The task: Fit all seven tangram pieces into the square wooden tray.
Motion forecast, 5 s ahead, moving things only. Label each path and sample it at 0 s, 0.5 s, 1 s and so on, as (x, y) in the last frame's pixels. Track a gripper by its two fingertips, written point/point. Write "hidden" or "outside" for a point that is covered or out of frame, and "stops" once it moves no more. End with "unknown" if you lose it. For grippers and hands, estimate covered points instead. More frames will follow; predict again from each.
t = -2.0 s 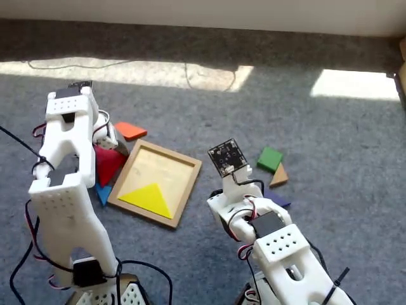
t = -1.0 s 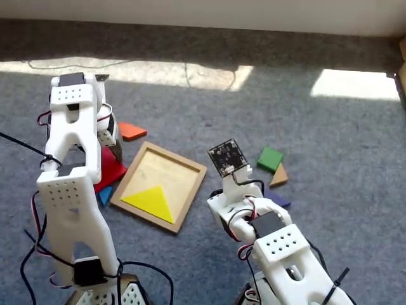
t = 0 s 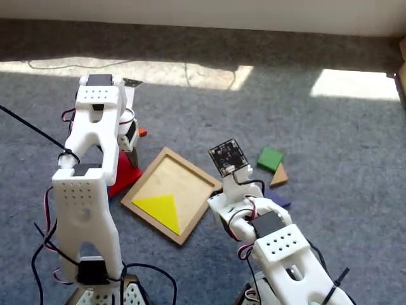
square wooden tray: (173, 194) (173, 194) (173, 194) (173, 194) (173, 195) (182, 197) stops
large yellow triangle: (161, 210) (161, 210) (161, 210) (161, 210) (163, 211) (175, 215) stops
left gripper: (113, 165)/(136, 167) (114, 168)/(133, 173) (115, 172)/(131, 180) (113, 177)/(130, 185) (111, 183)/(129, 191) (123, 188)/(148, 195) (112, 176)/(150, 177) (110, 173)/(149, 173) (112, 173)/(148, 175) (113, 173)/(147, 176) (111, 165)/(146, 169)

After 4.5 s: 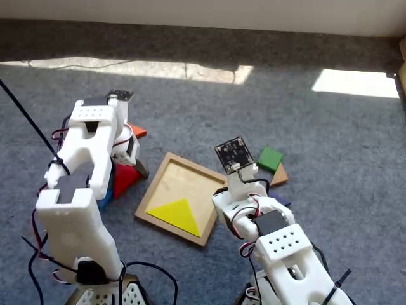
large red triangle: (124, 176) (125, 173) (125, 170) (126, 169) (126, 168) (125, 158) (153, 172) (163, 181) (167, 187) (162, 186) (164, 185)
left gripper: (113, 173)/(147, 176) (111, 165)/(146, 169) (110, 158)/(144, 162) (112, 159)/(143, 164) (117, 165)/(143, 171) (116, 158)/(138, 163) (150, 166)/(170, 175) (161, 174)/(185, 185) (165, 181)/(193, 194) (159, 165)/(186, 171) (155, 154)/(187, 159)
right gripper: (232, 196)/(220, 193) (232, 196)/(220, 193) (232, 196)/(220, 193) (232, 196)/(220, 193) (232, 196)/(220, 193) (232, 196)/(220, 193) (250, 190)/(237, 186) (259, 188)/(245, 184) (263, 187)/(250, 183) stops

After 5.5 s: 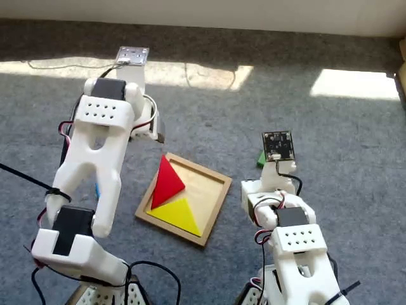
orange parallelogram: (126, 130) (126, 130) (126, 130) (126, 130) (126, 131) (125, 129) (119, 125) (116, 119) (116, 119) (115, 119) (124, 119)
left gripper: (129, 138)/(162, 141) (134, 148)/(163, 152) (128, 150)/(157, 154) (118, 144)/(151, 147) (110, 139)/(145, 136) (109, 136)/(142, 129) (112, 132)/(135, 128) (105, 127)/(136, 119) (104, 123)/(131, 114) (106, 119)/(130, 114) (120, 115)/(142, 116)

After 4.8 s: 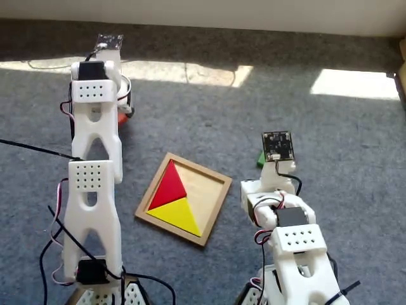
orange parallelogram: (114, 118) (144, 121) (163, 137) (184, 162) (197, 179) (200, 185) (202, 183) (202, 181) (202, 181) (198, 189) (194, 197)
left gripper: (108, 116)/(131, 115) (142, 116)/(163, 119) (157, 132)/(178, 135) (176, 159)/(195, 155) (188, 177)/(207, 169) (190, 181)/(213, 171) (190, 180)/(215, 166) (182, 175)/(208, 159) (180, 171)/(209, 149) (193, 179)/(225, 151) (181, 161)/(211, 130)
right gripper: (263, 187)/(250, 183) (268, 182)/(255, 176) (275, 180)/(262, 175) stops

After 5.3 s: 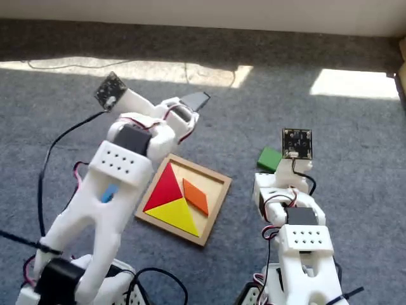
square wooden tray: (185, 198) (185, 198) (185, 198) (184, 198) (184, 198) (180, 193) (178, 191) stops
orange parallelogram: (195, 196) (195, 196) (195, 196) (192, 188) (188, 179) (180, 172) (178, 169) (181, 171) stops
left gripper: (176, 137)/(209, 96) (138, 165)/(164, 135) (100, 193)/(120, 173) (88, 195)/(106, 176) (76, 197)/(93, 179) (76, 197)/(93, 179) (76, 197)/(93, 179) (76, 197)/(93, 179) (77, 198)/(94, 179) (81, 200)/(96, 181) (82, 200)/(96, 182)
right gripper: (276, 180)/(263, 175) (260, 185)/(246, 183) (245, 189)/(230, 191) (221, 192)/(207, 195) (197, 194)/(185, 200) (193, 183)/(181, 188) (200, 166)/(188, 171) (230, 162)/(215, 166) (258, 172)/(241, 175) (278, 172)/(259, 173) (281, 174)/(259, 177)

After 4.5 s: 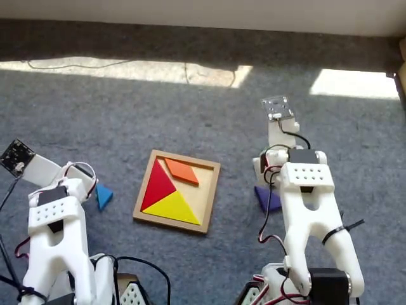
small tan triangle: hidden hidden (279, 176) (276, 177) (275, 177) (269, 178) (244, 178) (228, 177) hidden hidden hidden
right gripper: (278, 172)/(259, 173) (281, 174)/(259, 177) (284, 177)/(258, 181) (284, 177)/(263, 178) (284, 177)/(267, 176) (278, 177)/(263, 175) (253, 176)/(237, 174) (228, 179)/(213, 176) (205, 188)/(190, 182) (197, 192)/(182, 190) (199, 194)/(184, 198)

